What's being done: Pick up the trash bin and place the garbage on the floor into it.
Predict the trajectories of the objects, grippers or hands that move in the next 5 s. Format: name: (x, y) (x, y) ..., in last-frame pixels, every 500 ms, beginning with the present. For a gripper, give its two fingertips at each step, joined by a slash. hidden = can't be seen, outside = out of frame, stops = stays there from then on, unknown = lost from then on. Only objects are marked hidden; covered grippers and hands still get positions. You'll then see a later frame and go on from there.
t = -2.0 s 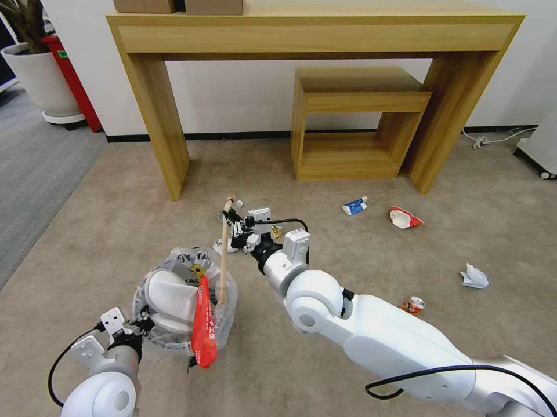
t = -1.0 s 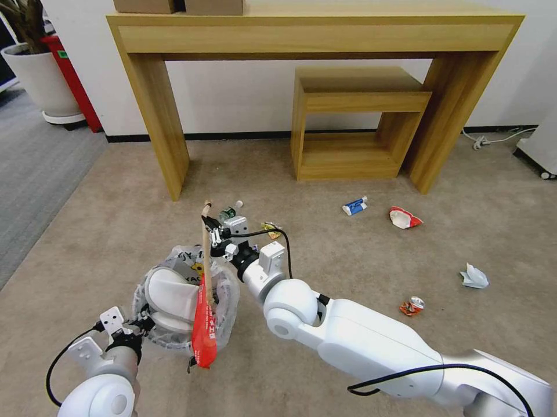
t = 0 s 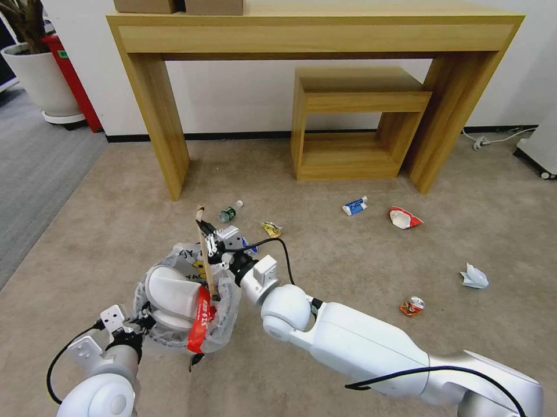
trash bin with plastic liner: (187, 299) (186, 297) (186, 297) (186, 297) (186, 298) (183, 299) (180, 301) (175, 299) (171, 299) (164, 301) (162, 302)
wooden stick with red banner: (205, 288) (203, 290) (201, 294) (200, 296) (198, 296) (194, 297) (190, 298) (186, 296) (183, 296) (177, 298) (176, 300)
robot's left gripper: (149, 305)/(149, 304) (148, 303)/(149, 303) (149, 303)/(149, 303) (149, 303)/(149, 303) (149, 304)/(149, 304) (146, 305)/(146, 305) (144, 306)/(145, 306) (135, 305)/(135, 304) (133, 303)/(133, 303) (122, 302)/(122, 302) (120, 303)/(120, 303)
robot's right gripper: (199, 220)/(198, 220) (190, 228)/(190, 228) (189, 245)/(189, 245) (194, 252)/(190, 256) (203, 243)/(183, 262) (230, 214)/(195, 234) (279, 183)/(243, 193) (413, 187)/(376, 186) (429, 228)/(389, 225) (438, 232)/(397, 228) (441, 232)/(398, 228)

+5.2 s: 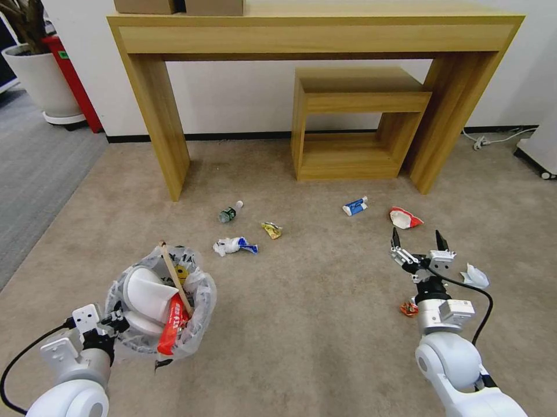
trash bin with plastic liner: (161, 302) (161, 302) (156, 303) (155, 303) (156, 302) (153, 304) (148, 307) (151, 306) stops
wooden stick with red banner: (175, 301) (174, 301) (170, 301) (169, 301) (170, 299) (166, 300) (161, 302) (164, 301) stops
crumpled white and blue plastic bag: (235, 246) (239, 246) (273, 246) (282, 247) (281, 256) (282, 267) (283, 274) (282, 275) (282, 282) (282, 295) (283, 309)
yellow snack wrapper: (272, 230) (277, 230) (308, 230) (317, 230) (317, 239) (320, 249) (321, 255) (321, 256) (321, 262) (323, 273) (325, 285)
robot's left gripper: (119, 304)/(119, 304) (118, 305)/(119, 305) (114, 306)/(114, 306) (113, 306)/(113, 306) (114, 306)/(114, 306) (114, 305)/(114, 305) (102, 310)/(102, 310) (106, 309)/(106, 309) (111, 310)/(111, 310) stops
robot's right gripper: (439, 233)/(396, 229) (434, 233)/(394, 231) (429, 233)/(389, 231) (429, 231)/(387, 230) (425, 232)/(384, 231) (421, 230)/(381, 230) (401, 232)/(362, 233) (415, 228)/(374, 229) (415, 228)/(374, 230) (413, 231)/(373, 232) (414, 232)/(373, 234)

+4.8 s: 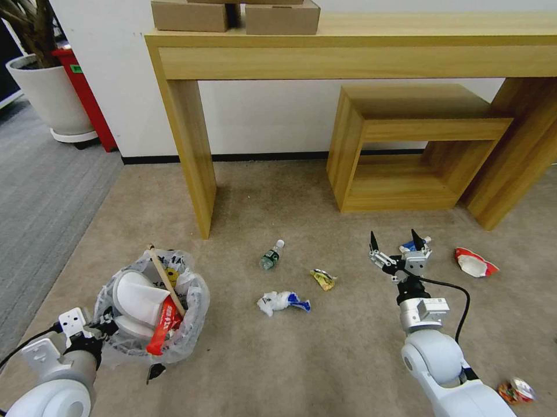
crumpled white and blue plastic bag: (282, 302) (284, 320) (284, 320) (284, 323) (284, 325) (284, 325) (284, 325) (284, 325) (284, 325) (281, 321) (278, 316)
yellow snack wrapper: (324, 279) (326, 294) (326, 294) (327, 297) (328, 299) hidden (328, 299) stops
robot's left gripper: (110, 309)/(110, 309) (111, 310)/(111, 310) (112, 310)/(112, 310) (113, 311)/(113, 311) (116, 314)/(116, 314) (118, 317)/(119, 316) (118, 316)/(118, 316) (116, 318)/(116, 318) (114, 321)/(114, 321) stops
robot's right gripper: (414, 232)/(373, 233) (413, 232)/(373, 234) (414, 230)/(373, 232) (412, 233)/(371, 234) (365, 270)/(333, 261) (319, 308)/(291, 294) (336, 299)/(308, 302) (315, 298)/(296, 319) (311, 308)/(297, 330) (299, 310)/(285, 331) (282, 313)/(274, 324)

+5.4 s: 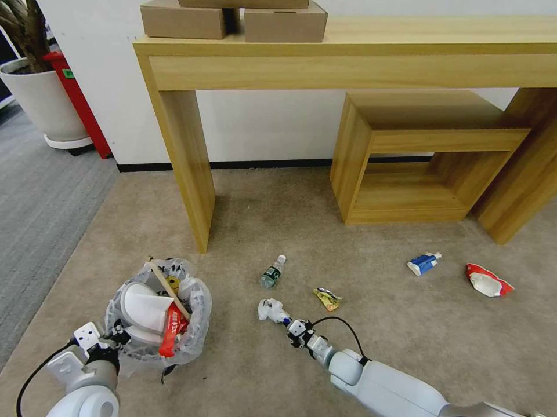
trash bin with plastic liner: (159, 314) (161, 309) (162, 304) (161, 298) (162, 296) (162, 294) (161, 295) (161, 297) (161, 300) (157, 300) (156, 299)
wooden stick with red banner: (171, 308) (173, 305) (173, 301) (172, 296) (172, 293) (171, 291) (171, 294) (171, 295) (170, 298) (165, 299) (164, 298)
crumpled white and blue plastic bag: (276, 313) (253, 264) (220, 247) (178, 271) (164, 278) (153, 284) (159, 287) (183, 301) stops
robot's left gripper: (119, 322)/(119, 322) (119, 319)/(119, 318) (122, 311)/(122, 311) (120, 303)/(120, 303) (121, 299)/(121, 299) (121, 301)/(121, 300) (121, 303)/(121, 303) (122, 306)/(122, 306) (121, 308)/(121, 308) (113, 308)/(113, 308) (113, 306)/(113, 306)
robot's right gripper: (283, 318)/(283, 318) (285, 275)/(284, 275) (230, 257)/(230, 257) (192, 285)/(192, 286) (155, 299)/(155, 299) (169, 296)/(169, 296) (183, 292)/(177, 299) (199, 281)/(176, 306) (196, 263)/(164, 294) (258, 185)/(223, 198) (381, 180)/(344, 184)

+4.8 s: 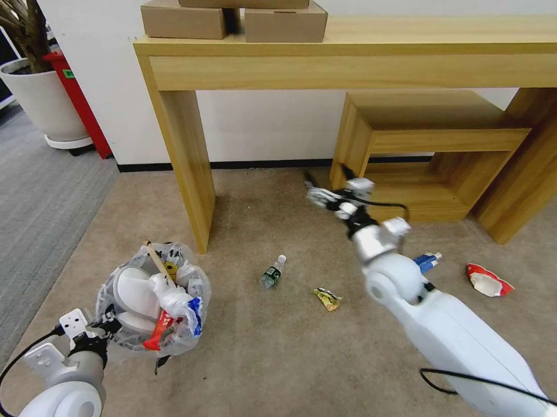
trash bin with plastic liner: (154, 300) (158, 298) (157, 295) (156, 292) (155, 289) (155, 290) (155, 290) (155, 290) (156, 291) (160, 294) (169, 303)
wooden stick with red banner: (162, 299) (166, 297) (165, 294) (164, 292) (164, 289) (164, 289) (164, 289) (164, 290) (164, 290) (168, 293) (175, 301)
crumpled white and blue plastic bag: (178, 302) (182, 301) (181, 299) (180, 296) (179, 294) (180, 294) (180, 295) (180, 295) (180, 296) (184, 298) (191, 307)
yellow snack wrapper: (328, 299) (328, 299) (328, 299) (328, 299) (328, 299) (328, 299) (328, 299) (328, 300) (331, 312) (333, 327) (333, 327)
robot's left gripper: (112, 307)/(112, 307) (116, 304)/(117, 304) (117, 300)/(117, 300) (115, 295)/(115, 295) (113, 295)/(113, 295) (113, 295)/(113, 295) (114, 296)/(114, 296) (114, 297)/(114, 297) (114, 297)/(114, 297) (116, 298)/(116, 298) (131, 306)/(132, 306)
robot's right gripper: (336, 163)/(300, 169) (414, 192)/(374, 193) (427, 204)/(387, 202) (445, 221)/(404, 214) (447, 219)/(406, 211) (445, 227)/(404, 219) (455, 229)/(413, 220) (454, 231)/(411, 223) (452, 232)/(409, 224) (448, 230)/(406, 224) (444, 229)/(403, 222)

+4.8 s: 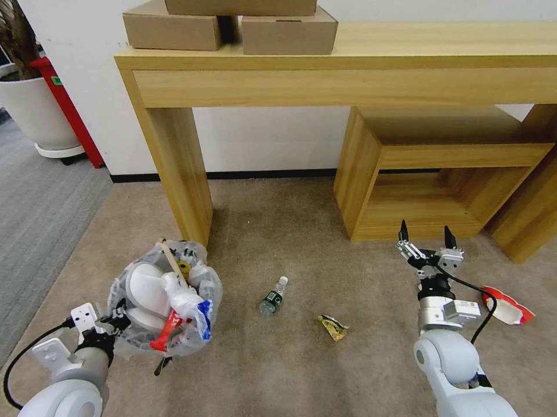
trash bin with plastic liner: (165, 300) (173, 308) (175, 307) (175, 304) stops
robot's left gripper: (125, 302)/(126, 302) (134, 308)/(134, 308) (134, 308)/(134, 307) (137, 302)/(137, 302) (136, 302)/(136, 301) (135, 301)/(135, 301) (135, 304)/(135, 304) (134, 306)/(134, 306) (135, 306)/(135, 306) (135, 306)/(135, 306) (139, 305)/(139, 305)
robot's right gripper: (447, 228)/(405, 222) (442, 229)/(400, 224) (446, 231)/(405, 225) (491, 220)/(446, 210) (474, 227)/(430, 218) (431, 293)/(394, 285) (393, 326)/(361, 329) (373, 321)/(344, 331) (361, 325)/(337, 335) (350, 326)/(338, 331) (347, 325)/(343, 327)

